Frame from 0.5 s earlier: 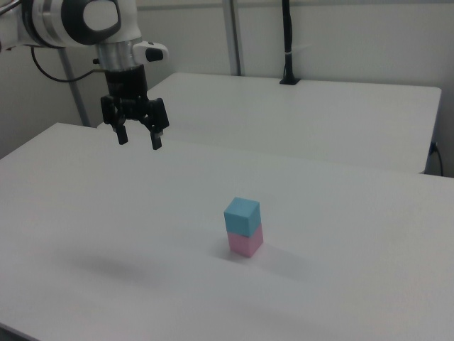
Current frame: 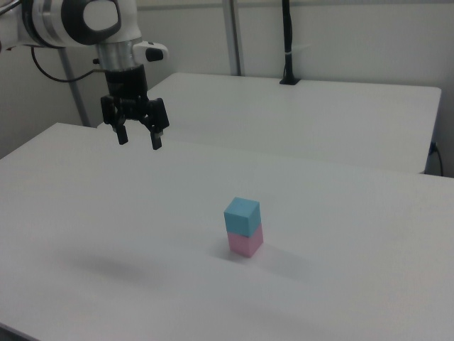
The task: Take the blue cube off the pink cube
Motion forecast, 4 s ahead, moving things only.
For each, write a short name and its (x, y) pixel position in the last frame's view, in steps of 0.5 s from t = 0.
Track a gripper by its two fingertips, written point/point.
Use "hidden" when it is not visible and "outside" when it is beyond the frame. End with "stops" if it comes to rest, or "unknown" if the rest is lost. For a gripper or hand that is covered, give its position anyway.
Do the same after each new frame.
blue cube: (243, 217) (243, 217) (243, 217) (243, 217) (242, 202) (241, 187) (233, 182) (222, 182) (222, 182)
gripper: (153, 147)/(123, 143) (165, 147)/(134, 142) (229, 169)/(196, 165) (259, 205)/(226, 202) (257, 214)/(230, 212) (250, 200)/(230, 197) (236, 170)/(218, 168) (228, 179)/(211, 178) (231, 179)/(206, 176)

